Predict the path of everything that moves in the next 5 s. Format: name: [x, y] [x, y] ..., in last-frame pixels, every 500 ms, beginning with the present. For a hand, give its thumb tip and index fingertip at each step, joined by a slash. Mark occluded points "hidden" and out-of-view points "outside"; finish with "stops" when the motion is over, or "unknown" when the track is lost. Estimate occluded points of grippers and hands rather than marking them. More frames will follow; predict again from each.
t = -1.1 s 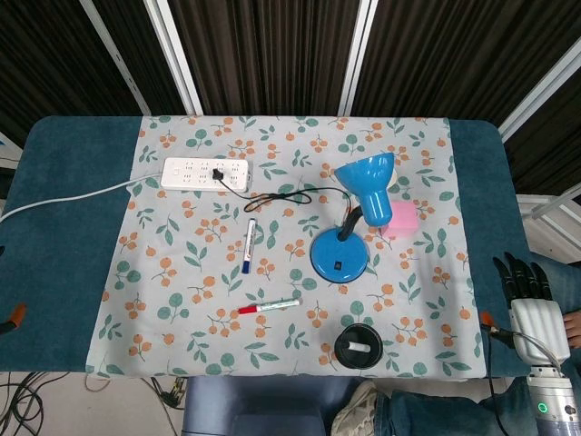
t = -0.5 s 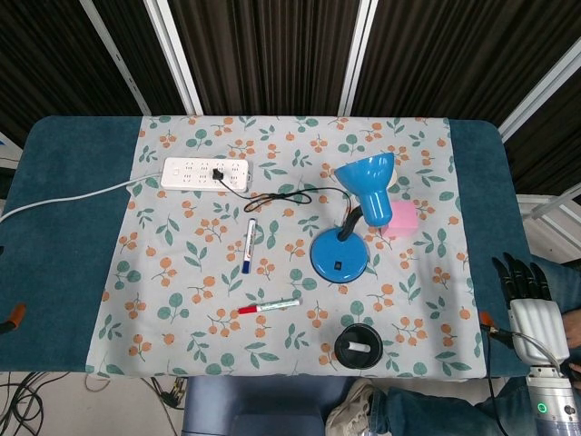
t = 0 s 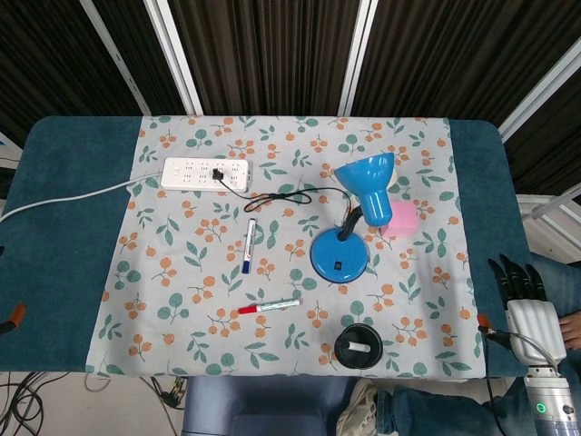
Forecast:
right robot hand: [480, 315]/[490, 260] [453, 310]/[451, 259] [407, 301]/[390, 258] [373, 300]/[351, 261] [366, 300]/[342, 263] [364, 301]/[338, 264] [361, 301]/[336, 264] [360, 302]/[335, 264] [361, 300]/[336, 262] [364, 295]/[338, 261] [388, 284]/[373, 240]

